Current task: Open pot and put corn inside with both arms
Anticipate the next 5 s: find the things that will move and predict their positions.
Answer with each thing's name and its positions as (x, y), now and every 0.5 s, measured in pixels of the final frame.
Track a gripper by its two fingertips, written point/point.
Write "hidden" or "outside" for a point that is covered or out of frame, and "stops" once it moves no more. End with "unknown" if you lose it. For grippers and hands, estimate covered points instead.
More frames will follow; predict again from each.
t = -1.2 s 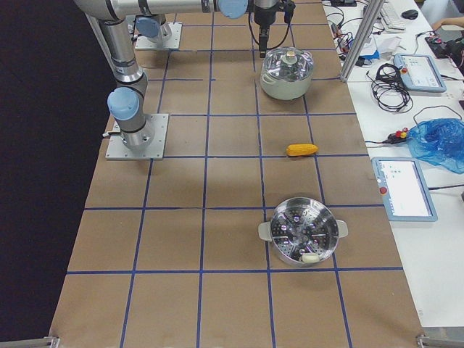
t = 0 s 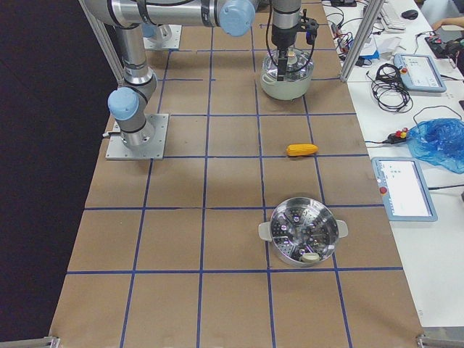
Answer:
yellow corn cob: (302, 150) (302, 150) (302, 150) (302, 150) (304, 141) (307, 128) (307, 111) (296, 74) (290, 61) (289, 67) (289, 73)
glass pot lid: (288, 63) (288, 63) (288, 63) (288, 63) (288, 52) (289, 35) (289, 22) hidden hidden (280, 35) (280, 35)
left gripper: outside outside outside (293, 59)/(292, 54) (292, 48)/(291, 43) (292, 31)/(291, 26) (291, 18)/(290, 14) (285, 25)/(284, 21) (282, 29)/(281, 25) stops
right gripper: (281, 80)/(280, 74) (292, 106)/(291, 98) (303, 131)/(301, 123) (314, 156)/(312, 147) (310, 149)/(309, 141) (310, 136)/(309, 128) (307, 117)/(307, 111) (297, 80)/(296, 74) (291, 66)/(290, 60) (289, 70)/(289, 64) (289, 71)/(288, 64)

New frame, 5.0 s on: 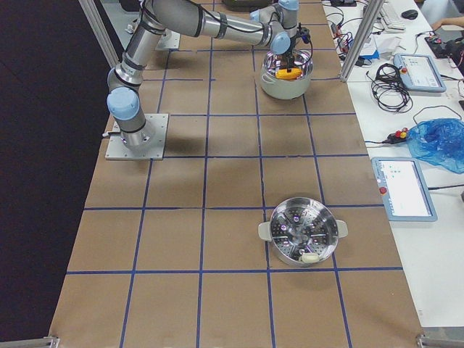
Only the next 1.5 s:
right gripper: (289, 72)/(289, 65) (281, 57)/(280, 51) (263, 55)/(263, 49) (257, 51)/(257, 45)

